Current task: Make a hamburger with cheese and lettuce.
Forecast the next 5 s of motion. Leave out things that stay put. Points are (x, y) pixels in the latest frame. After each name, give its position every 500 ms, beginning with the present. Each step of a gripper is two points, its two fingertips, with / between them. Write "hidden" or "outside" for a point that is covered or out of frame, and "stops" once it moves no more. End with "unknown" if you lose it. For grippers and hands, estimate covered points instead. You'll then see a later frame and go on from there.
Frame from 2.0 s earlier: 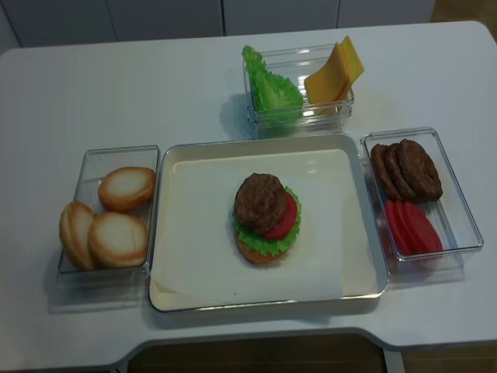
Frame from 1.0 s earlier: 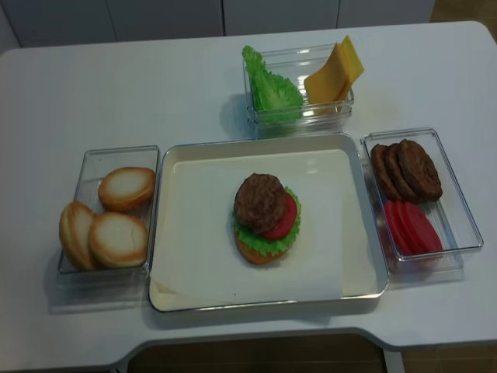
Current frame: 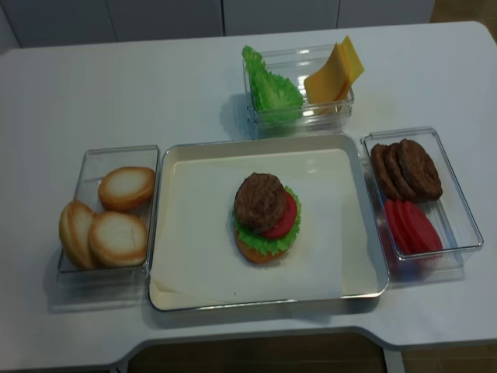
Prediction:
yellow cheese slice: (343, 74) (343, 74) (343, 74) (343, 74) (343, 74) (343, 74) (344, 74) (343, 73) (350, 54) (362, 19) (396, 2)
black robot gripper: outside (467, 59)/(473, 64) (402, 22)/(414, 27) (363, 40)/(378, 50) (355, 50)/(369, 59) (349, 56)/(363, 65) (348, 59)/(358, 66) (346, 58)/(350, 62) (352, 38)/(355, 41) (363, 2)/(367, 5) outside

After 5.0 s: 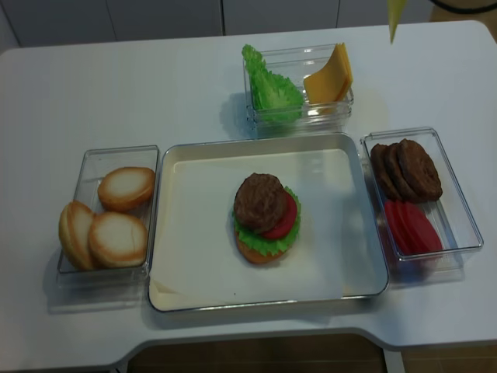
yellow cheese slice: (396, 2) (395, 70) (336, 151) (292, 155) (270, 166) (254, 177) (251, 183) (250, 187) (251, 199) (253, 204) (256, 203)
black robot gripper: outside (399, 49)/(402, 54) (338, 128)/(341, 134) (290, 134)/(293, 139) (268, 144)/(271, 150) (252, 155)/(255, 161) (248, 162)/(251, 167) (247, 165)/(250, 170) (252, 178)/(255, 183) (256, 183)/(259, 188) (260, 183)/(264, 188)

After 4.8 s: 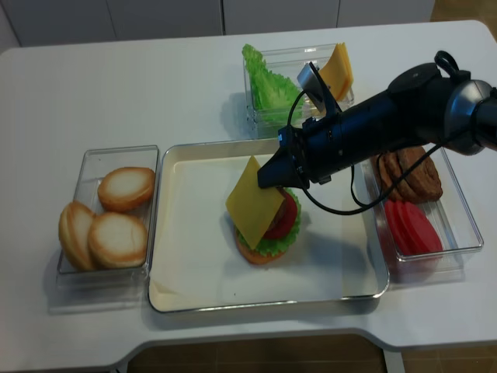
yellow cheese slice: (255, 202) (259, 204) (262, 205) (264, 205) stops
black robot gripper: (258, 181)/(261, 186) (266, 186)/(269, 190) (270, 189)/(273, 193) (271, 189)/(277, 195) (269, 187)/(281, 194) (268, 184)/(286, 192) (274, 179)/(292, 185) (314, 195)/(330, 194) (353, 211)/(368, 204) (374, 217)/(389, 209) (428, 259)/(441, 250)

